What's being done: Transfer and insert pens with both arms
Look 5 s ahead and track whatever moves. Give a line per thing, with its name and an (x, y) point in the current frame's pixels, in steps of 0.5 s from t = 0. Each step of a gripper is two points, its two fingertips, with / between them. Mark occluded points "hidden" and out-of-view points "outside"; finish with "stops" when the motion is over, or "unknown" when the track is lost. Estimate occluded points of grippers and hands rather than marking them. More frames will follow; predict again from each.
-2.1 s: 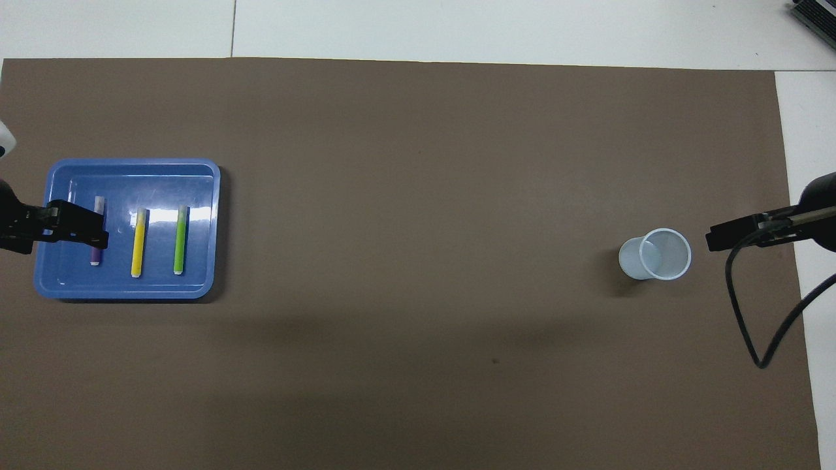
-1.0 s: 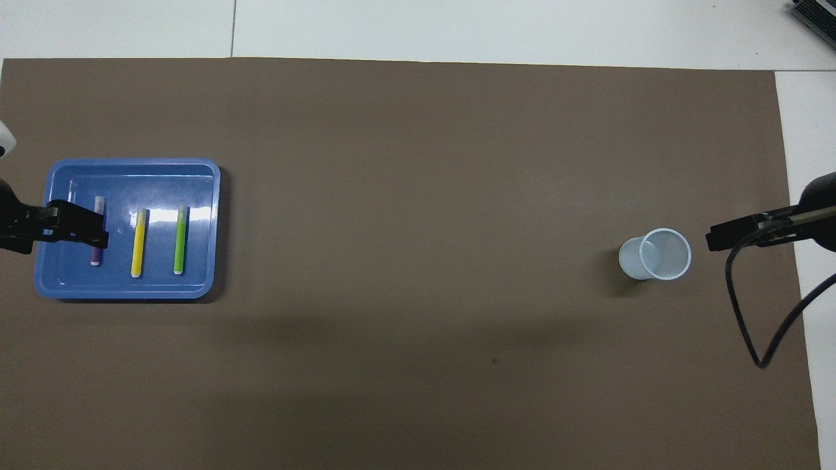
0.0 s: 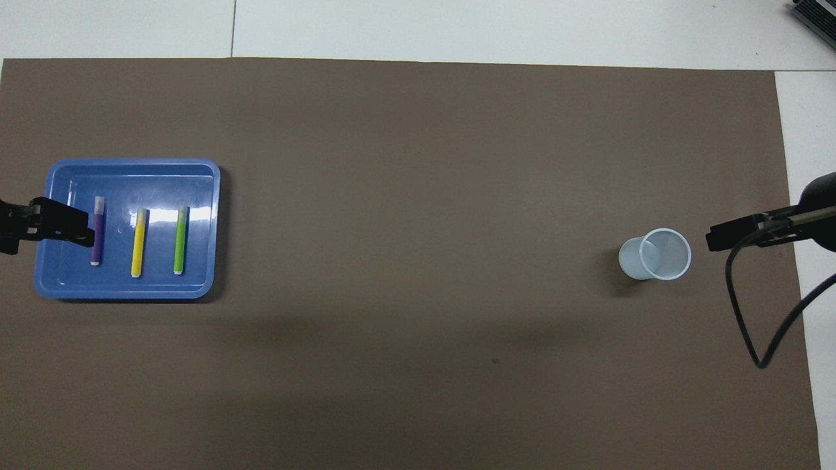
robot's left gripper: (86, 238)/(13, 246) (82, 226)/(9, 234) (88, 222)/(17, 229) (102, 223)/(34, 231) (124, 227)/(62, 235) (135, 224)/(78, 232) (158, 216)/(106, 223) (182, 212)/(135, 219) (188, 215)/(147, 220) (193, 217)/(156, 222) (179, 221)/(171, 222)
robot's right gripper: (783, 231)/(712, 242) (783, 231)/(712, 242) (783, 231)/(712, 242) (783, 231)/(712, 242) (783, 231)/(712, 242) (783, 231)/(712, 242) (783, 231)/(712, 242) (783, 231)/(712, 242) (787, 231)/(716, 242) (771, 226)/(701, 238) (662, 223)/(604, 232)

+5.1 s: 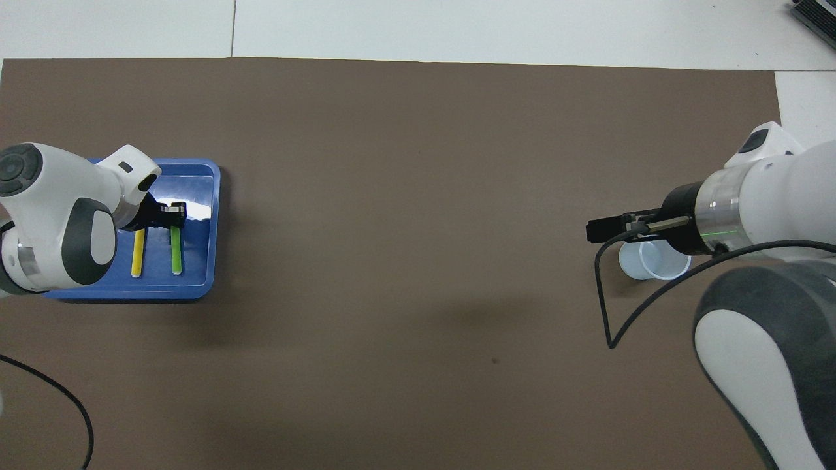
green pen: (176, 240) (176, 244) (165, 247) (153, 244) (167, 236) (190, 229) (223, 241) (256, 256) (256, 267) stops
robot's left gripper: (179, 221)/(171, 222) (181, 224)/(173, 226) (171, 228)/(162, 230) (152, 224)/(143, 228) (158, 217)/(151, 226) (183, 214)/(180, 225) (209, 233)/(208, 245) (242, 256)/(242, 267) (239, 263)/(239, 275) stops
robot's right gripper: (646, 226)/(588, 232) (581, 242)/(528, 234) (533, 259)/(484, 240) (508, 265)/(465, 239) (472, 264)/(434, 229) (449, 256)/(410, 217) (354, 258)/(311, 217) (321, 264)/(273, 224) (300, 277)/(256, 245) (281, 273)/(254, 255) (276, 264)/(260, 253)

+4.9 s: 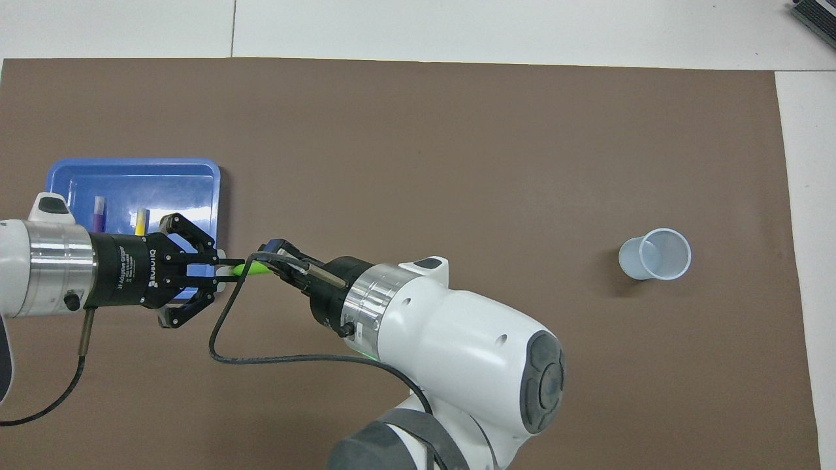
green pen: (256, 268) (253, 265) (256, 262) (307, 256) (431, 250) (583, 247) (674, 249) (672, 251) (657, 255) (653, 256) hidden
robot's left gripper: (238, 263)/(238, 275) (234, 260)/(235, 272) (235, 244)/(236, 291) (219, 230)/(218, 297) (184, 245)/(158, 301) (139, 259)/(94, 295) (124, 253)/(72, 270) (139, 236)/(90, 247) (147, 228)/(100, 233) (154, 226)/(114, 229) (155, 228)/(125, 230)
robot's right gripper: (277, 265)/(258, 252) (276, 261)/(265, 254) (276, 257)/(266, 250) (312, 247)/(301, 242) (431, 237)/(420, 237) (594, 232)/(584, 238) (688, 227)/(680, 236) (673, 234)/(666, 242) (674, 229)/(652, 254) (653, 215)/(615, 253) (615, 229)/(571, 253)

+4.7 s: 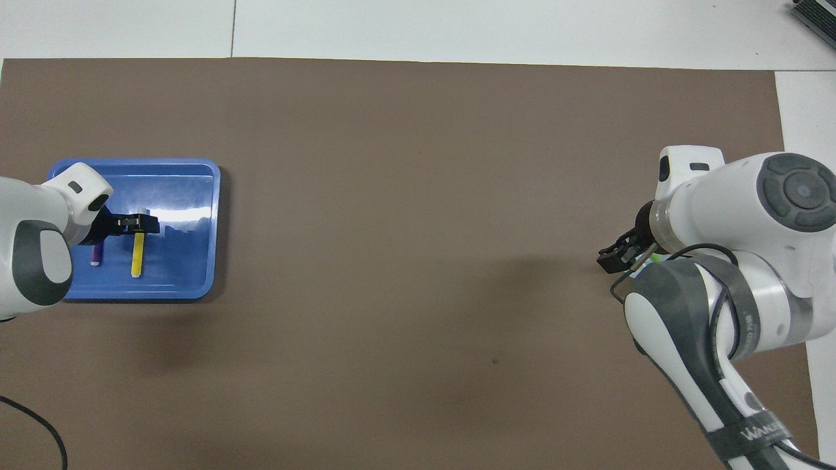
yellow pen: (138, 243) (138, 243) (137, 243) (129, 236) (120, 229) (125, 225) (148, 229) (179, 239) (210, 263) (244, 277) (248, 277)
robot's left gripper: (154, 226)/(118, 229) (154, 228)/(126, 230) (141, 228)/(133, 229) (136, 225)/(128, 226) (121, 212)/(112, 215) (125, 210)/(118, 216) (141, 213)/(135, 222) (178, 231)/(175, 243) (201, 258)/(200, 270) (232, 272)/(233, 284) (233, 274)/(234, 287)
robot's right gripper: (643, 217)/(604, 254) (598, 236)/(552, 253) (576, 247)/(528, 253) (562, 253)/(515, 251) (555, 253)/(509, 246) (536, 240)/(492, 225) (496, 232)/(456, 204) (429, 242)/(386, 209) (366, 270)/(321, 232) (337, 278)/(287, 240) (300, 292)/(252, 263)

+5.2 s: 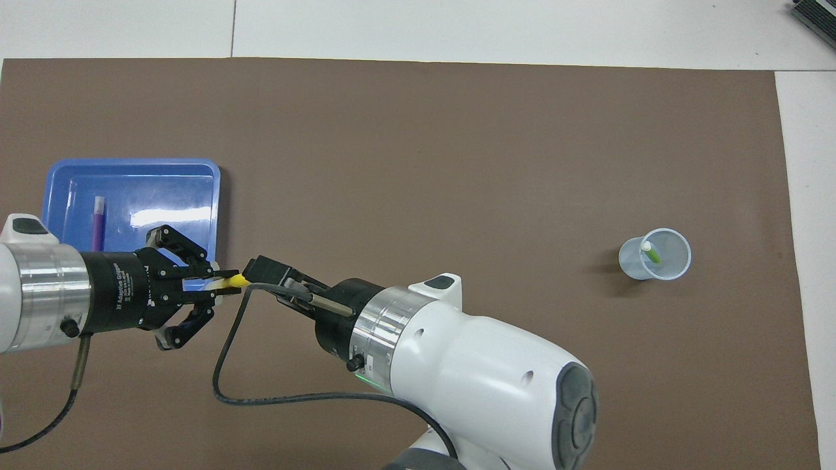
yellow pen: (248, 279) (248, 281) (248, 283) (248, 282) (247, 282) (309, 269) (449, 269) (632, 262) (677, 258) (665, 254) hidden
robot's left gripper: (233, 275)/(234, 287) (234, 276)/(236, 289) (235, 279)/(236, 291) (234, 278)/(236, 291) (231, 265)/(236, 298) (224, 249)/(232, 315) (173, 277)/(153, 333) (115, 305)/(71, 331) (88, 283)/(41, 295) (91, 260)/(45, 263) (98, 235)/(56, 233)
robot's right gripper: (295, 294)/(249, 268) (289, 286)/(255, 265) (281, 280)/(261, 268) (277, 277)/(267, 271) (277, 276)/(267, 270) (323, 261)/(312, 258) (449, 253)/(439, 254) (652, 245)/(643, 251) (678, 238)/(671, 245) (669, 238)/(661, 245) (683, 219)/(643, 253)

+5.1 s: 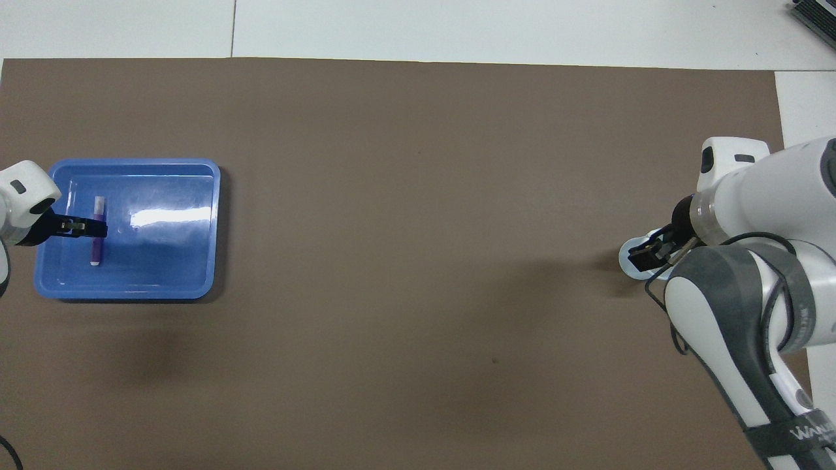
purple pen: (97, 231) (97, 231) (95, 231) (92, 230) (92, 231) (94, 232) (102, 233) (123, 233) (159, 245) (205, 272) (231, 315)
robot's left gripper: (100, 230)/(58, 228) (113, 223)/(74, 220) (115, 225)/(82, 223) (96, 223)/(86, 222) (97, 225)/(88, 225) (98, 222)/(88, 223) (105, 223)/(96, 228) (120, 216)/(114, 226) (155, 233)/(152, 245) (204, 263)/(203, 276) (228, 308)/(227, 322)
robot's right gripper: (677, 217)/(636, 253) (595, 235)/(546, 258) (539, 241)/(487, 246) (519, 245)/(466, 240) (520, 244)/(468, 239) (522, 241)/(470, 239) (522, 241)/(470, 239) (515, 242)/(465, 231) (505, 246)/(457, 227) (467, 253)/(419, 229) (385, 275)/(333, 247)

